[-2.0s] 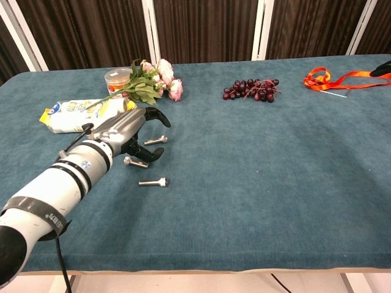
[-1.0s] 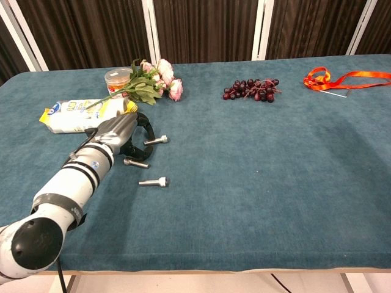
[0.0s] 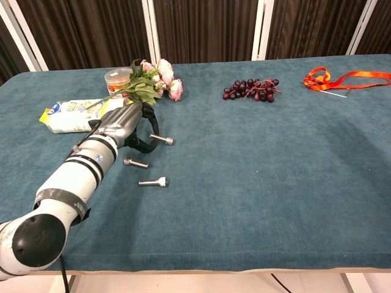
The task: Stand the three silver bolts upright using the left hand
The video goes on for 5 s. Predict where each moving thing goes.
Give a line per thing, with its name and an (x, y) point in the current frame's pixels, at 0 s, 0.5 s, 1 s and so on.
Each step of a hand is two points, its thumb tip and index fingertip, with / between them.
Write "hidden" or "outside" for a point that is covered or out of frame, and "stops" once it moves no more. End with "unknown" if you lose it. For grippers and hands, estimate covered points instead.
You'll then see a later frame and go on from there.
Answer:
silver bolt: (162, 139) (168, 137) (172, 135) stops
silver bolt: (136, 162) (136, 162) (136, 162) (136, 162) (136, 162) (136, 162) (136, 162) (136, 162) (134, 162) (139, 153) (140, 147)
left robot hand: (156, 141)/(157, 135) (163, 137)/(164, 130) (169, 137)/(170, 126) (176, 137)/(181, 120) (157, 156)/(165, 137) (144, 171)/(151, 158) (144, 168)/(148, 160) (146, 168)/(149, 162) (146, 168)/(148, 162) (144, 153)/(146, 146) (143, 147)/(145, 141)

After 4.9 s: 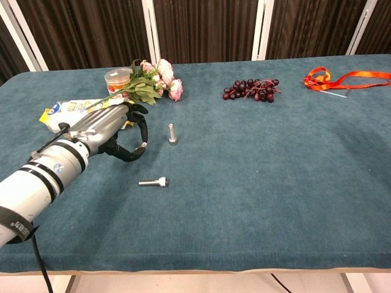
silver bolt: (141, 148) (136, 142) (131, 137) (128, 134) stops
left robot hand: (144, 148)/(145, 142) (140, 141)/(141, 135) (133, 134)/(134, 128) (127, 130)/(128, 124) (123, 127)/(124, 121) (125, 125)/(130, 107) (114, 155)/(122, 134) (115, 187)/(123, 171) (145, 196)/(152, 181) (149, 192)/(154, 181) (147, 187)/(151, 180)

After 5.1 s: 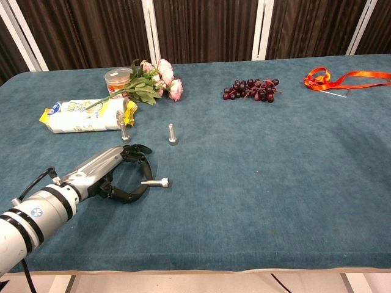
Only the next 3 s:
silver bolt: (156, 183) (157, 181) (159, 176) (163, 176) (168, 180) stops
left robot hand: (146, 186)/(150, 180) (147, 181)/(151, 176) (150, 172)/(155, 167) (156, 172)/(161, 167) (164, 177)/(168, 171) (160, 176)/(165, 163) (128, 173)/(141, 130)

